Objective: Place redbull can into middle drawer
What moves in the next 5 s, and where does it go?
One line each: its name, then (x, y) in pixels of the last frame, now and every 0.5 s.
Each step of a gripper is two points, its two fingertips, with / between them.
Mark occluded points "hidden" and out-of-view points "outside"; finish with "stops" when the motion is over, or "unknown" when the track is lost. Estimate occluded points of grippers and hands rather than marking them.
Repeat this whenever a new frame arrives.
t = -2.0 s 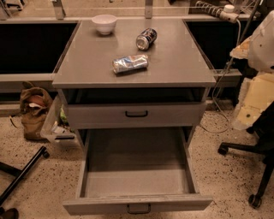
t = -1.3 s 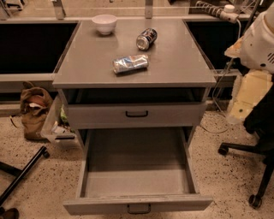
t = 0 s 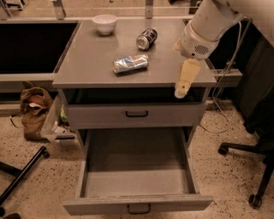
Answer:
silver and blue Red Bull can: (131, 64) (131, 64) (131, 64) (131, 64) (131, 64) (131, 64) (131, 64) (130, 64) (129, 65) (141, 52) (153, 40)
robot gripper with yellow fingers: (179, 95)/(174, 48) (173, 92)/(165, 45) (164, 86)/(153, 43) (160, 81)/(146, 41) (156, 80)/(142, 41) (153, 79)/(139, 42) (149, 80)/(134, 43) (146, 77)/(136, 49) (142, 71)/(138, 55) (154, 62)/(152, 44) (165, 52)/(166, 32)

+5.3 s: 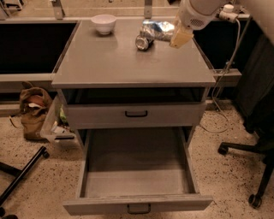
silver and blue Red Bull can: (161, 31) (142, 20) (124, 9) (122, 42) (120, 74) (119, 97) (120, 115) (116, 137) (107, 149) (101, 158) (101, 160)
robot gripper with yellow fingers: (173, 45)/(175, 25) (156, 40)/(162, 18) (140, 35)/(149, 10) (136, 64)/(144, 41) (133, 92)/(139, 72) (131, 112)/(136, 93) (131, 131)/(135, 112) (126, 152)/(131, 134) (115, 164)/(121, 145) (108, 173)/(114, 154) (108, 175)/(114, 155)

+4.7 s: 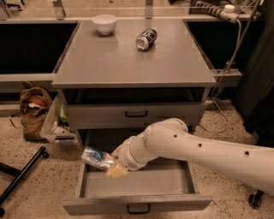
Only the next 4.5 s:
silver and blue Red Bull can: (101, 160) (102, 159) (105, 154) (114, 157) (123, 159) (129, 161) (131, 166) (129, 171) (129, 173) (128, 176)
robot gripper with yellow fingers: (108, 175)/(114, 155) (108, 173)/(114, 154) (110, 167)/(116, 151) (119, 168)/(124, 153) (128, 170)/(133, 155) (135, 172)/(140, 158) (137, 177)/(143, 163) (135, 182)/(139, 168) (134, 184)/(139, 171) (134, 187)/(138, 173)

